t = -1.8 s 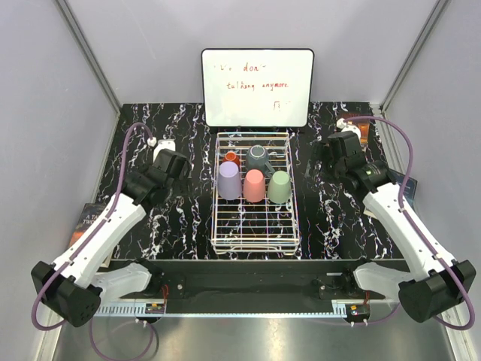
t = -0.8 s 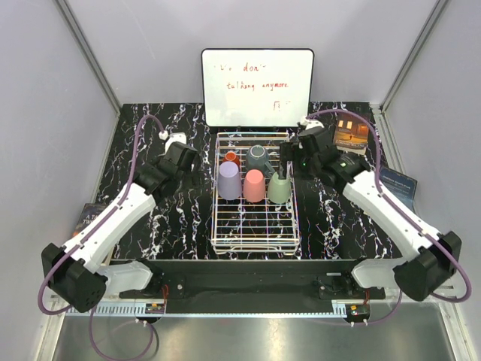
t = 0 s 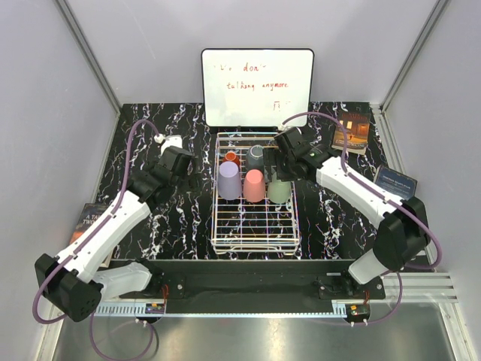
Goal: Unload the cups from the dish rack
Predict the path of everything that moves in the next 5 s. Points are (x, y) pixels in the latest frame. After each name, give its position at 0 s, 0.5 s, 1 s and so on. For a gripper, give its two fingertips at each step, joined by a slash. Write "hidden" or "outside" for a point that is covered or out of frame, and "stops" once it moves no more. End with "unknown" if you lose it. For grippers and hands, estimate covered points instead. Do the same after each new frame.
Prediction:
light green cup: (280, 187) (280, 187) (280, 187) (280, 184) (277, 156) (269, 139) (260, 141) (254, 147) (247, 148) (234, 149) (193, 139)
robot's left gripper: (169, 186)/(196, 182) (168, 187)/(196, 184) (169, 188)/(197, 185) (170, 188)/(197, 186) (172, 182)/(200, 177) (186, 159)/(207, 152) (217, 150)/(232, 146) (230, 145)/(242, 142) (247, 148)/(247, 147) (243, 151)/(244, 151) (203, 144)/(205, 144)
robot's right gripper: (267, 178)/(292, 176) (267, 180)/(290, 178) (269, 183)/(288, 181) (272, 181)/(291, 180) (270, 141)/(291, 141) (269, 123)/(279, 130) (262, 129)/(264, 136) (256, 135)/(258, 143) (247, 137)/(249, 145) (244, 142)/(251, 152) (268, 128)/(287, 135)

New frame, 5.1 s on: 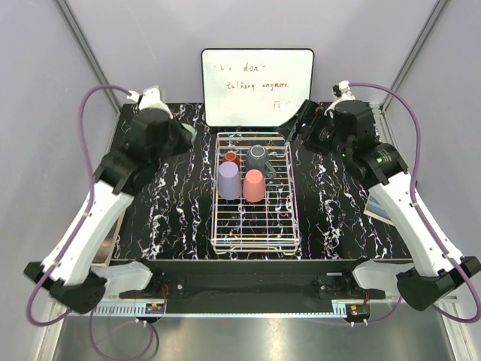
light green cup: (182, 135) (163, 159) (170, 149) (172, 150) (172, 150) hidden (172, 150) stops
pink cup: (254, 186) (254, 186) (254, 186) (254, 186) (254, 186) (254, 186) (254, 186) (254, 186) (256, 185) (263, 163) (260, 151)
robot's left gripper: (189, 134)/(191, 134) (173, 157)/(174, 157) (179, 146)/(181, 146) (179, 148)/(181, 148) (167, 139)/(182, 133) (176, 144)/(196, 138) (167, 173)/(188, 166) (169, 184)/(189, 178) (169, 187)/(189, 181) (176, 180)/(197, 175) (212, 161)/(227, 158)
robot's right gripper: (279, 129)/(302, 138) (310, 155)/(337, 163) (304, 162)/(332, 169) (302, 165)/(330, 171) (300, 166)/(328, 172) (274, 172)/(300, 173) (245, 175)/(271, 172) (242, 182)/(266, 178) (247, 184)/(266, 181) (258, 159)/(279, 157) (263, 143)/(268, 152)

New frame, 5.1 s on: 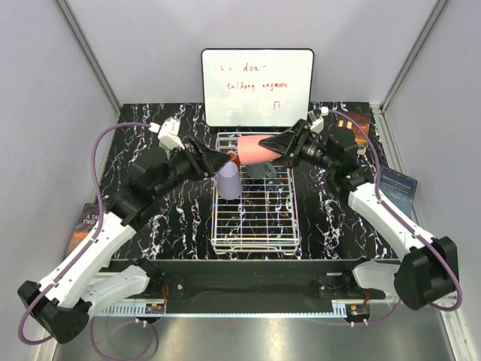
pink cup: (259, 149) (255, 146) (244, 150) (212, 139) (179, 128) (164, 129) (167, 138) (166, 140) (167, 138) hidden (167, 138)
robot's left gripper: (217, 159)/(230, 156) (235, 150)/(243, 148) (249, 149)/(249, 149) (227, 147)/(229, 147) (184, 126)/(187, 125) (169, 128)/(171, 127) (175, 134)/(177, 134) (169, 133)/(184, 128) (162, 113)/(182, 105) (161, 150)/(182, 144) (147, 167)/(168, 159)
robot's right gripper: (261, 143)/(265, 152) (257, 140)/(258, 148) (246, 144)/(247, 152) (262, 131)/(276, 139) (283, 151)/(307, 159) (291, 160)/(316, 166) (292, 163)/(319, 169) (292, 164)/(319, 169) (264, 165)/(291, 163) (228, 170)/(254, 163) (219, 176)/(243, 168)

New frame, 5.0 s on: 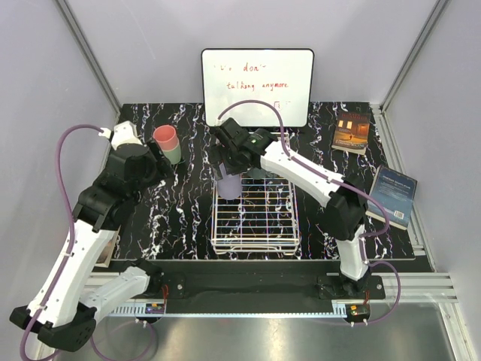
lavender cup: (229, 180) (230, 177) (241, 160) (259, 147) (249, 149) (250, 148) (249, 147) (246, 147) (242, 148) (228, 140) hidden
robot's left gripper: (147, 169)/(168, 161) (149, 174)/(170, 166) (162, 171)/(181, 163) (200, 159)/(214, 154) (217, 147)/(225, 145) (207, 151)/(217, 145) (209, 146)/(218, 142) (225, 143)/(231, 142) (239, 149)/(240, 149) (226, 139)/(227, 139) (171, 160)/(173, 160)
robot's right gripper: (219, 177)/(243, 169) (222, 179)/(239, 172) (238, 151)/(258, 147) (260, 150)/(265, 157) (257, 144)/(256, 151) (261, 142)/(261, 148) (257, 142)/(259, 149) (254, 140)/(254, 148) (250, 142)/(248, 150) (250, 136)/(257, 147) (280, 146)/(301, 157)

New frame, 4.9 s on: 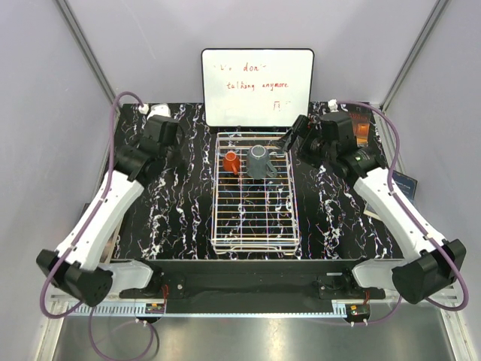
small orange mug: (232, 162) (232, 162) (232, 162) (232, 162) (232, 162) (232, 162) (232, 162) (233, 162) (233, 162) (233, 160) (240, 153)
robot's left gripper: (176, 156)/(177, 156) (165, 173)/(166, 173) (171, 179)/(173, 179) (168, 179)/(180, 175) (160, 158)/(178, 151) (201, 157)/(218, 154) (220, 153)/(236, 150) (224, 158)/(240, 157) (226, 158)/(238, 156) (226, 156)/(239, 154) (228, 149)/(240, 145)
robot's right gripper: (277, 144)/(297, 155) (287, 155)/(310, 165) (287, 159)/(310, 168) (286, 161)/(309, 169) (286, 162)/(310, 170) (289, 162)/(312, 170) (293, 169)/(318, 176) (297, 173)/(322, 180) (298, 174)/(323, 182) (298, 175)/(323, 182) (296, 172)/(321, 180)

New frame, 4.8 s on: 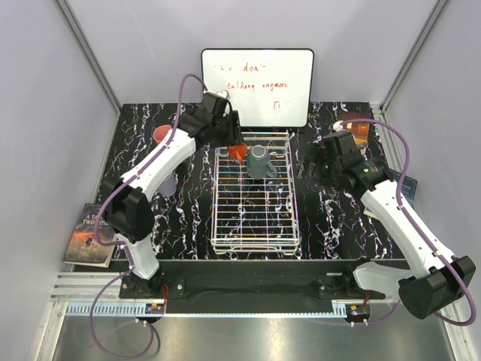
small orange mug: (238, 151) (245, 157) (257, 161) (264, 164) (267, 167) (276, 171) (301, 164) (321, 149) (317, 149) (318, 155) (317, 159)
robot's left gripper: (229, 144)/(242, 142) (236, 155)/(244, 150) (254, 151)/(255, 147) (261, 157)/(263, 154) (265, 159)/(267, 157) (266, 157)/(266, 156) (249, 146)/(251, 144) (225, 165)/(237, 160) (216, 173)/(229, 168) (213, 177)/(227, 172) (214, 179)/(227, 175)
robot's right gripper: (298, 174)/(323, 182) (291, 168)/(315, 175) (283, 163)/(297, 168) (272, 154)/(279, 156) (267, 154)/(271, 157) (271, 161)/(271, 161) (302, 147)/(302, 147) (322, 144)/(322, 144) (313, 144)/(313, 144) (314, 152)/(314, 152) (308, 160)/(314, 162)

